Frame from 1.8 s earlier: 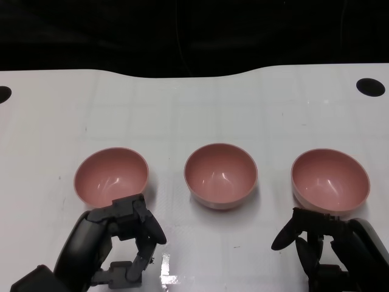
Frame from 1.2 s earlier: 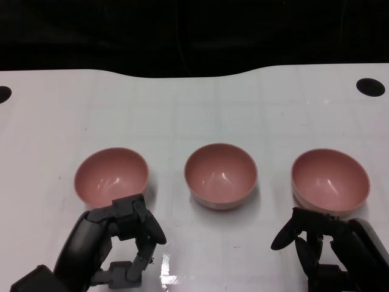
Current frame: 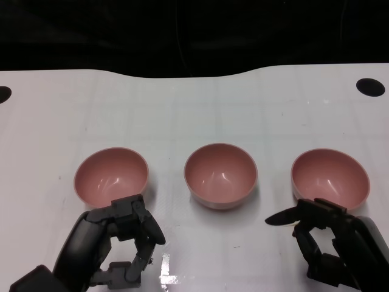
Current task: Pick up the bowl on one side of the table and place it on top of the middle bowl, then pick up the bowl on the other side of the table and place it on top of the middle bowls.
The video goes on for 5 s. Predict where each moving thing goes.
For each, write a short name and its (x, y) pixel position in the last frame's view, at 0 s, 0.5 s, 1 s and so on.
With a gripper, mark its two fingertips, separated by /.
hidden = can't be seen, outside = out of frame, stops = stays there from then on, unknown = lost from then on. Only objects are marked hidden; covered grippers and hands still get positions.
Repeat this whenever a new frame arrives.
pink bowl: (330, 182) (330, 182) (331, 182) (332, 182) (333, 182) (315, 162) (297, 142) (278, 122) (245, 134) (225, 154) (217, 174)
left gripper: (148, 234)/(163, 243) (148, 234)/(163, 243) (149, 234)/(164, 243) (150, 233)/(165, 243) (151, 233)/(167, 242) (151, 232)/(166, 242) (150, 232)/(166, 241) (150, 231)/(165, 240) (151, 232)/(167, 242) (152, 232)/(169, 242) (153, 232)/(170, 241)
right gripper: (297, 226)/(265, 221) (289, 225)/(283, 176) (297, 224)/(290, 182) (304, 223)/(298, 188) (311, 222)/(305, 194) (295, 202)/(291, 175) (280, 182)/(277, 156) (264, 162)/(263, 136) (237, 172)/(233, 147) (223, 190)/(214, 166) (219, 208)/(206, 182)

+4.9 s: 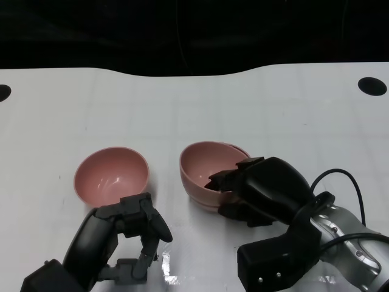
pink bowl: (112, 179) (112, 179) (112, 179) (112, 179) (112, 179) (112, 179) (112, 179) (114, 177) (116, 175) (139, 151) (170, 130)
left gripper: (153, 232)/(170, 241) (154, 232)/(171, 241) (154, 232)/(171, 241) (152, 226)/(173, 231) (147, 219)/(173, 214) (138, 221)/(158, 186) (129, 224)/(143, 158) (127, 218)/(138, 164) (127, 210)/(135, 178) (151, 188)/(156, 162) (182, 169)/(184, 143)
right gripper: (218, 209)/(205, 186) (224, 205)/(209, 164) (235, 205)/(218, 149) (263, 223)/(243, 186) (289, 236)/(263, 230) (301, 232)/(274, 236) (312, 229)/(284, 243) (311, 229)/(282, 245) (306, 230)/(277, 247) stops

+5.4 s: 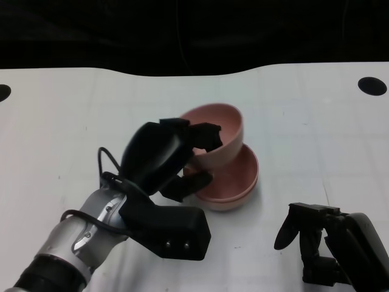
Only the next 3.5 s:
pink bowl: (207, 137) (227, 159) (224, 161) (221, 167) stops
left gripper: (212, 176)/(215, 148) (225, 195)/(235, 169) (218, 203)/(239, 174) (220, 214)/(247, 158) (212, 216)/(237, 143) (200, 215)/(219, 138) (172, 213)/(191, 171) (143, 213)/(173, 213)

